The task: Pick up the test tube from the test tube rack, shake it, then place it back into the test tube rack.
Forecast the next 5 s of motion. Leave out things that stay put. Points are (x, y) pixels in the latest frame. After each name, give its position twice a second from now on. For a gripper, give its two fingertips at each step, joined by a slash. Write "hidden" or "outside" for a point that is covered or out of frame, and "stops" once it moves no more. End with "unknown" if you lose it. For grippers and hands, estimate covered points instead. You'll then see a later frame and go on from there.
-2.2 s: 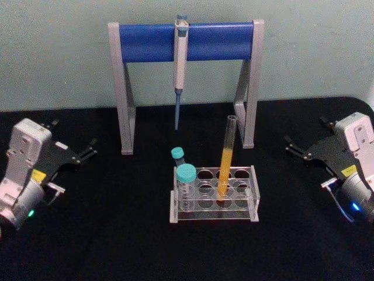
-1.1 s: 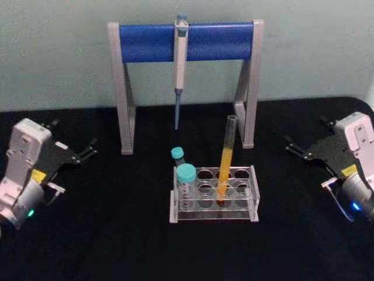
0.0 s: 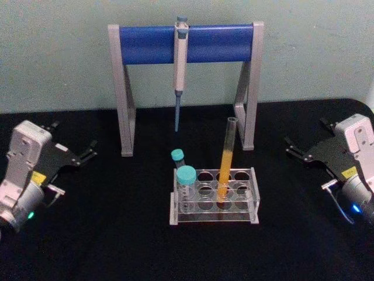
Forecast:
robot's right gripper: (291, 143)/(324, 124) (291, 143)/(324, 124) (289, 145)/(322, 126) (278, 154)/(310, 136) (253, 163)/(281, 148) (231, 158)/(257, 145) (215, 155)/(241, 142) (211, 157)/(236, 144) (212, 156)/(234, 144) (218, 153)/(229, 147) (221, 151)/(227, 148)

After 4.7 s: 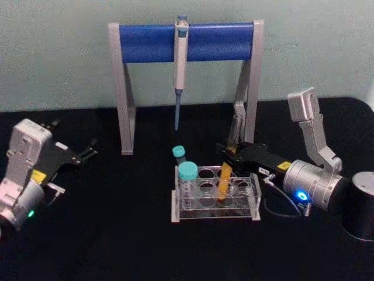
glass test tube with orange liquid: (229, 158) (229, 157) (228, 155) (230, 144) (231, 129) (235, 118) (243, 128) (243, 127) (238, 113) (247, 117) (248, 139)
robot's right gripper: (221, 152)/(228, 148) (221, 152)/(227, 148) (219, 149)/(225, 144) (217, 143)/(223, 137) (220, 122)/(227, 116) (221, 113)/(228, 108) (238, 124)/(245, 119) (213, 131)/(219, 125) (224, 108)/(231, 103) (237, 110)/(245, 105) (240, 136)/(247, 130)

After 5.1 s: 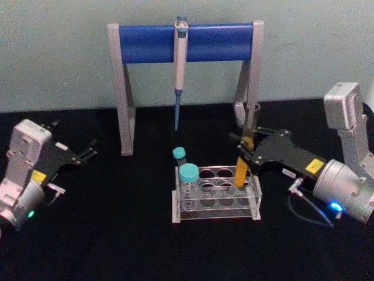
glass test tube with orange liquid: (247, 145) (221, 136) (234, 119) (239, 119) (243, 119) (238, 119) (232, 118) (230, 118) (233, 118) stops
robot's right gripper: (234, 141)/(241, 135) (210, 129)/(217, 123) (223, 113)/(230, 108) (227, 113)/(234, 107) (243, 120)/(250, 115) (220, 143)/(227, 137) (210, 120)/(216, 114) (221, 115)/(228, 110) stops

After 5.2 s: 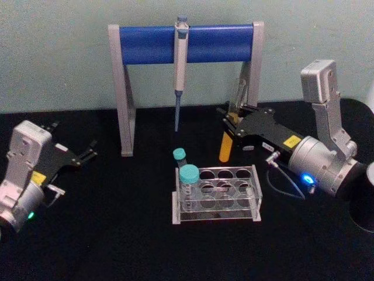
glass test tube with orange liquid: (233, 120) (234, 121) (234, 132) (232, 140) (231, 142) (230, 147) (229, 154) (228, 159) (228, 161) (226, 161) (223, 160)
robot's right gripper: (222, 115)/(229, 110) (223, 114)/(230, 109) (224, 127)/(231, 122) (221, 134)/(228, 128) (221, 137)/(228, 132) (220, 144)/(227, 139) (219, 150)/(226, 145) (219, 156)/(226, 151) (219, 158)/(225, 153) (217, 160)/(227, 152) (210, 165)/(233, 146)

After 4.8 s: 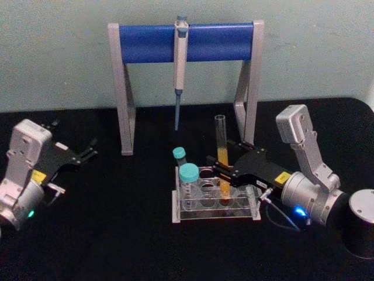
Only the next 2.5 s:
robot's right gripper: (212, 163)/(231, 148) (209, 167)/(235, 145) (230, 167)/(258, 145) (278, 158)/(313, 143) (273, 174)/(306, 162) (270, 178)/(302, 165)

